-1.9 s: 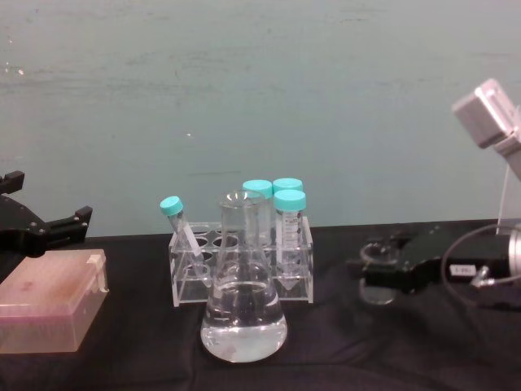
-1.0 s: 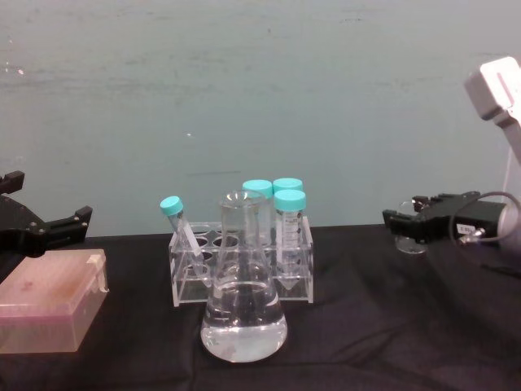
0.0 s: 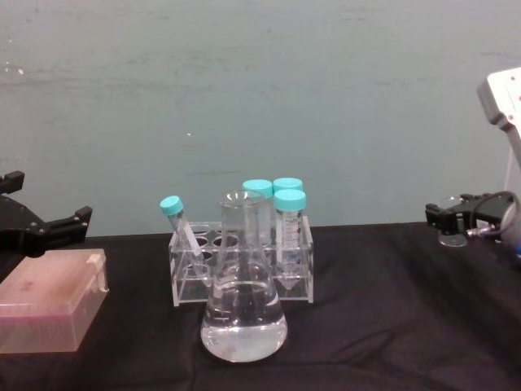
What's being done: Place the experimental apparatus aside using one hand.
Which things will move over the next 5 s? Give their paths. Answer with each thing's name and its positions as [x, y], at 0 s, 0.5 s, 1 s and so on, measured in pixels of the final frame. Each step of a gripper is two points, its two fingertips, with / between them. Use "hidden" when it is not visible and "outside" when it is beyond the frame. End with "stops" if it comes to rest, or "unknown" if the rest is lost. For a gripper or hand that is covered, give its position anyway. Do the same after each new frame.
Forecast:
small glass beaker: [453, 222] [470, 223] [478, 226] [486, 229] [488, 233] [487, 237] [485, 240] [484, 240] [484, 241] [484, 244] [484, 246]
robot's right gripper: [433, 209]/[463, 200] [449, 210]/[479, 201] [460, 211]/[490, 202] [466, 215]/[497, 206] [467, 221]/[497, 213] [464, 224]/[494, 215] [463, 227]/[493, 219] [462, 228]/[492, 218] [463, 228]/[492, 218] [460, 228]/[495, 218] [451, 232]/[505, 215]

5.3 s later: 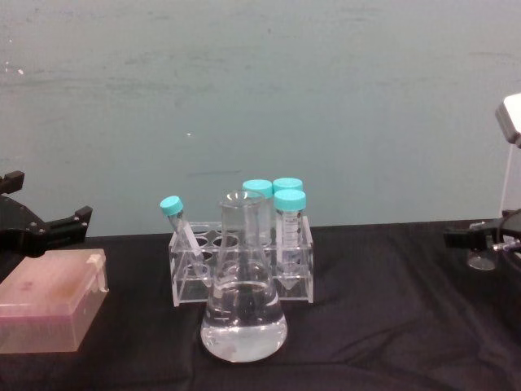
robot's right gripper: [451, 232]/[505, 215] [446, 203]/[502, 183] [421, 182]/[477, 158] [407, 194]/[461, 167] [379, 218]/[430, 186] [356, 223]/[400, 190] [330, 230]/[370, 196] [308, 234]/[344, 199] [283, 238]/[316, 200] [263, 240]/[294, 201] [249, 244]/[281, 206]

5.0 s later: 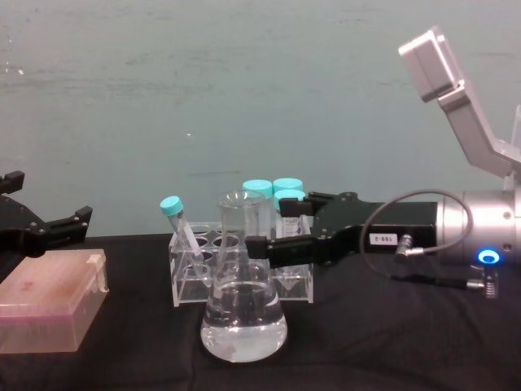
glass conical flask with clear liquid: [243, 286] [243, 286] [243, 286] [243, 286] [243, 286] [243, 286] [243, 285] [248, 281] [259, 273] [293, 267] [354, 249]
robot's right gripper: [249, 244]/[281, 206] [229, 241]/[262, 204] [212, 242]/[246, 205] [200, 241]/[236, 205] [201, 242]/[237, 206] [201, 242]/[237, 207] [208, 234]/[229, 213] [211, 231]/[227, 215] [226, 219]/[242, 204] [263, 213]/[279, 200] [332, 192]/[350, 180]

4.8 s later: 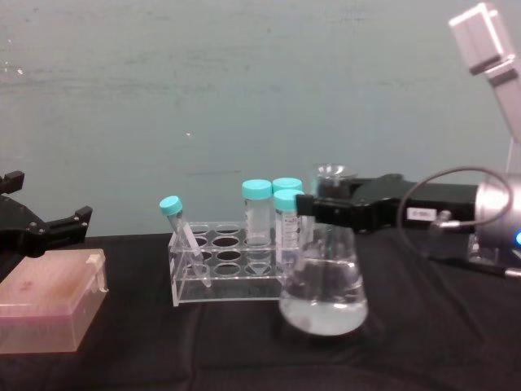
glass conical flask with clear liquid: [326, 259] [396, 233] [439, 231] [478, 231] [495, 241] [501, 244] stops
robot's right gripper: [304, 200]/[321, 188] [374, 178]/[393, 167] [420, 177]/[440, 167] [458, 177]/[480, 168] [475, 187]/[497, 179] [481, 190]/[503, 183] [478, 191]/[500, 183] [475, 194]/[497, 186] [475, 195]/[497, 187] [465, 200]/[507, 185] [464, 195]/[513, 177]

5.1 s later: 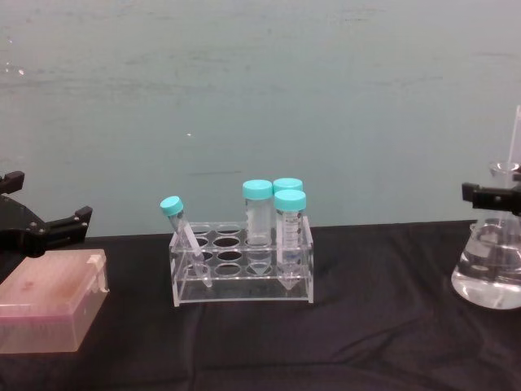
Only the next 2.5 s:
robot's right gripper: [468, 189]/[518, 170] [479, 169]/outside [472, 143]/outside [460, 140]/[511, 122] [483, 193]/outside outside

